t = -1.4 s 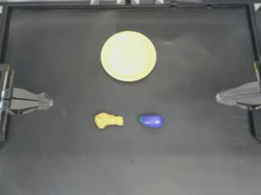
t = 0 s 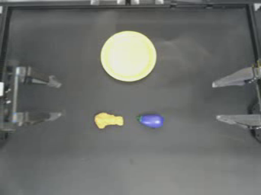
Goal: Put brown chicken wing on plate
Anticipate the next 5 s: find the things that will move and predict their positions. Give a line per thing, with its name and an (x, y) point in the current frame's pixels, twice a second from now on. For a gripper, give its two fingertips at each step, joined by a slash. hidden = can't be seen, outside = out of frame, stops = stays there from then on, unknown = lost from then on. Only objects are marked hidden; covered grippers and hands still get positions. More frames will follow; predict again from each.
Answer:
brown chicken wing: (108, 121) (108, 121) (108, 121) (108, 121) (109, 121) (110, 115) (111, 105) (120, 72) (127, 54) (125, 50) (130, 55)
robot's left gripper: (58, 81)/(56, 115) (81, 89)/(81, 120) (96, 96)/(95, 125) (106, 104)/(104, 131) (110, 107)/(108, 133) (110, 108)/(109, 130) (112, 98)/(112, 120) (119, 60)/(120, 84) (127, 43)/(129, 64) stops

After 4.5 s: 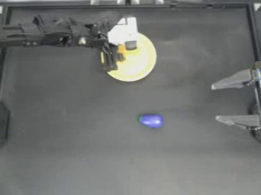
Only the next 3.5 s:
brown chicken wing: (125, 50) (130, 56) (132, 58) stops
robot's left gripper: (127, 42)/(129, 62) (128, 43)/(130, 63) (128, 38)/(131, 62) (129, 26)/(133, 53) (128, 43)/(129, 73) (115, 61)/(115, 93) (108, 79)/(106, 113) (94, 87)/(91, 121)

